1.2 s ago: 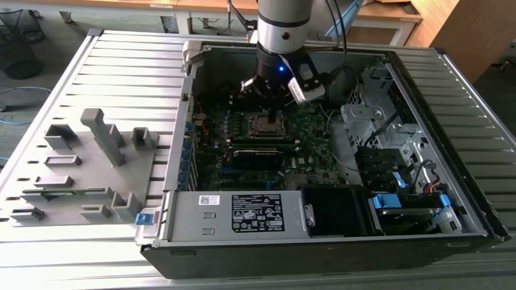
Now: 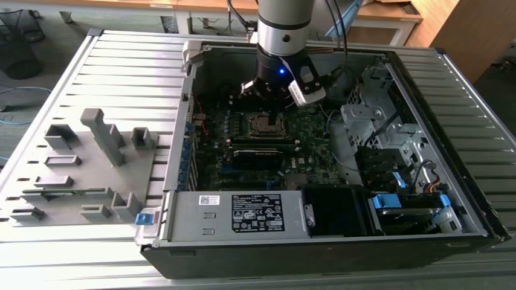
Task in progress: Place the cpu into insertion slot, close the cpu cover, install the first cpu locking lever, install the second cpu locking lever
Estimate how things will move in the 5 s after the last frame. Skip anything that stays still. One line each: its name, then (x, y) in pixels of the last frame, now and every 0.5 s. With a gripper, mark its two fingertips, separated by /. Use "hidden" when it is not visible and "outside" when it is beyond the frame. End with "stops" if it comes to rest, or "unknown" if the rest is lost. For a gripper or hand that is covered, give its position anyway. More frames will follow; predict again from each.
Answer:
gripper: (273, 124)/(273, 124) (273, 124)/(273, 124) (273, 124)/(272, 124) (271, 125)/(271, 125) (271, 126)/(270, 126) (269, 126)/(269, 127) (268, 128)/(267, 128) (266, 129)/(266, 129) stops

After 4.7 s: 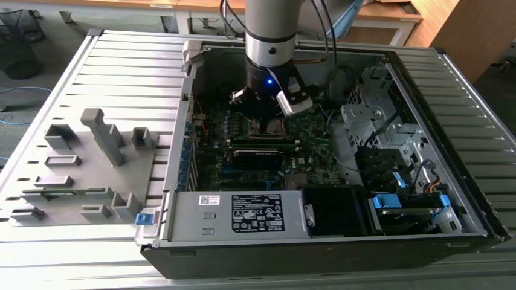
gripper: (265, 130)/(265, 130) (264, 131)/(264, 131) (263, 133)/(263, 133) (263, 134)/(263, 134) (263, 136)/(262, 136) (261, 136)/(261, 136) (260, 137)/(260, 137) stops

